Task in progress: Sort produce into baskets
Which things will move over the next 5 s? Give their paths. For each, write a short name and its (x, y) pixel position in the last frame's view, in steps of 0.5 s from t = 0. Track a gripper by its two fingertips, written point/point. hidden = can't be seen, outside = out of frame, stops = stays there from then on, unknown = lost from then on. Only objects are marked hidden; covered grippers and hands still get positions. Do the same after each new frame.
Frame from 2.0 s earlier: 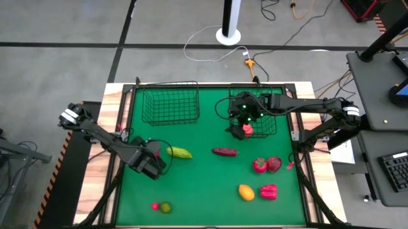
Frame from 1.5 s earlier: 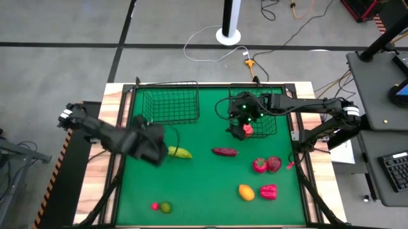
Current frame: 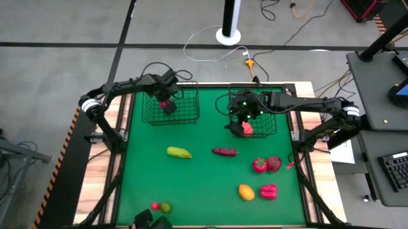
robot's left gripper: (165, 96)/(170, 106) (165, 94)/(171, 105) (165, 93)/(171, 103) (162, 82)/(171, 92) (171, 95)/(178, 107) (181, 113)/(185, 126) (184, 125)/(189, 139) (186, 130)/(192, 143) stops
robot's right gripper: (224, 126)/(227, 115) (222, 126)/(226, 115) (223, 122)/(226, 112) (222, 121)/(225, 111) (222, 140)/(224, 128) (227, 161)/(226, 146) (230, 170)/(230, 156) (230, 165)/(231, 151) (229, 162)/(230, 150) (228, 159)/(229, 154) (227, 151)/(228, 145)

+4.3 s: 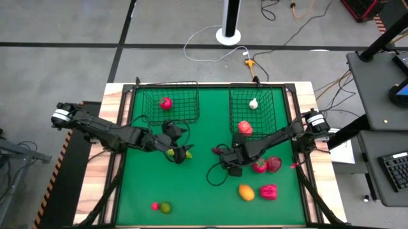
purple sweet potato: (224, 151) hidden hidden hidden hidden hidden hidden (253, 116) stops
robot's left gripper: (188, 131)/(194, 145) (189, 131)/(195, 144) (189, 129)/(194, 143) (189, 127)/(194, 142) (190, 127)/(195, 142) (190, 129)/(195, 143) (191, 138)/(195, 153) (193, 142)/(197, 156) (195, 140)/(198, 155) stops
robot's right gripper: (229, 161)/(230, 152) (227, 160)/(228, 155) (238, 121)/(241, 118) (259, 114)/(264, 111) (257, 115)/(263, 112) (256, 116)/(264, 111) (250, 123)/(257, 118) (254, 161)/(260, 154) (256, 171)/(265, 162) stops

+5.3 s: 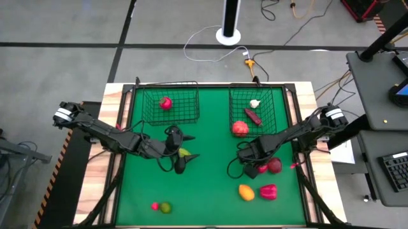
red tomato with green stem: (261, 166) (232, 160) (208, 153) (206, 150) (204, 150) (201, 152) (199, 153) (196, 155) (193, 157) (193, 155) (193, 153)
robot's left gripper: (196, 139)/(199, 154) (198, 149)/(199, 165) (198, 151)/(201, 167) (198, 143)/(202, 159) (200, 142)/(204, 157) (201, 144)/(204, 156) (198, 147)/(200, 160) (191, 151)/(192, 166) stops
robot's right gripper: (252, 173)/(260, 163) (226, 167)/(229, 155) (205, 159)/(204, 144) (203, 156)/(202, 142) (202, 157)/(200, 142) (202, 157)/(200, 140) (201, 153)/(199, 134) (207, 159)/(204, 139) (202, 164)/(199, 144) (196, 168)/(192, 147) (195, 165)/(192, 148)

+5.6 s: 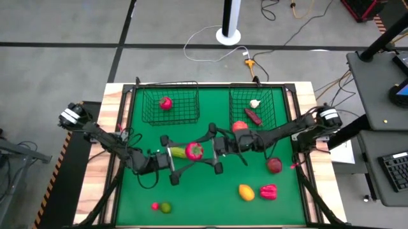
red tomato with green stem: (194, 151) (188, 121) (184, 98) (183, 104) (186, 106) stops
light green bitter gourd: (179, 153) (179, 153) (179, 153) (179, 153) (179, 153) (179, 153) (179, 153) (179, 153) (181, 153) (184, 154) (188, 155)
robot's left gripper: (190, 144)/(194, 163) (170, 130)/(180, 144) (165, 125)/(173, 139) (161, 122)/(170, 135) (162, 123)/(171, 136) (168, 132)/(174, 147) (177, 148)/(179, 164) (176, 150)/(178, 164) (177, 146)/(178, 159) (178, 149)/(178, 160) (188, 153)/(188, 161)
robot's right gripper: (194, 159)/(192, 143) (190, 117)/(195, 104) (177, 101)/(182, 90) (178, 108)/(182, 97) (178, 109)/(182, 97) (185, 116)/(188, 101) (200, 150)/(202, 131) (216, 157)/(220, 139) (215, 158)/(220, 140) (215, 158)/(220, 141) (213, 161)/(217, 143)

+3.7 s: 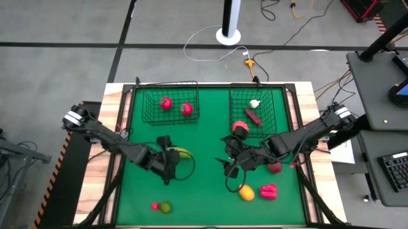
light green bitter gourd: (179, 153) (182, 154) (186, 155) (190, 155) (193, 153) (199, 156) (204, 154) (207, 151) hidden (250, 113) (245, 115)
robot's left gripper: (177, 148)/(178, 162) (177, 147)/(177, 160) (180, 151)/(180, 159) (192, 153)/(192, 162) (192, 149)/(192, 157) (201, 153)/(201, 162) (202, 150)/(202, 163) (194, 147)/(196, 162) stops
robot's right gripper: (215, 158)/(220, 140) (215, 158)/(220, 140) (216, 158)/(220, 141) (210, 163)/(213, 145) (205, 163)/(207, 144) (195, 165)/(196, 148) (196, 159)/(196, 151) (207, 136)/(210, 129) (240, 99)/(246, 95) (241, 105)/(248, 101) (235, 111)/(245, 105)

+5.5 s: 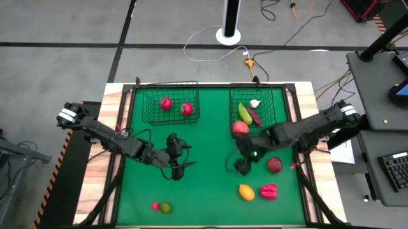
orange-yellow mango: (246, 192) (246, 192) (246, 192) (243, 188) (222, 172) (205, 162) (203, 161) (201, 161) (201, 157) (196, 144) (184, 116)
robot's left gripper: (192, 148)/(195, 162) (193, 148)/(195, 162) (193, 147)/(196, 162) (194, 148)/(197, 162) (199, 155)/(199, 171) (201, 156)/(200, 172) (201, 157)/(200, 173) (202, 155)/(201, 172) (203, 154)/(202, 165) (202, 149)/(202, 158) (184, 115)/(188, 123)
robot's right gripper: (236, 166)/(242, 159) (246, 192)/(254, 183) (244, 201)/(251, 190) (243, 199)/(247, 190) (222, 177)/(226, 168) (206, 165)/(208, 152) (202, 168)/(203, 155) (202, 166)/(203, 153) (201, 163)/(202, 150) (204, 160)/(206, 143) (212, 145)/(217, 129)

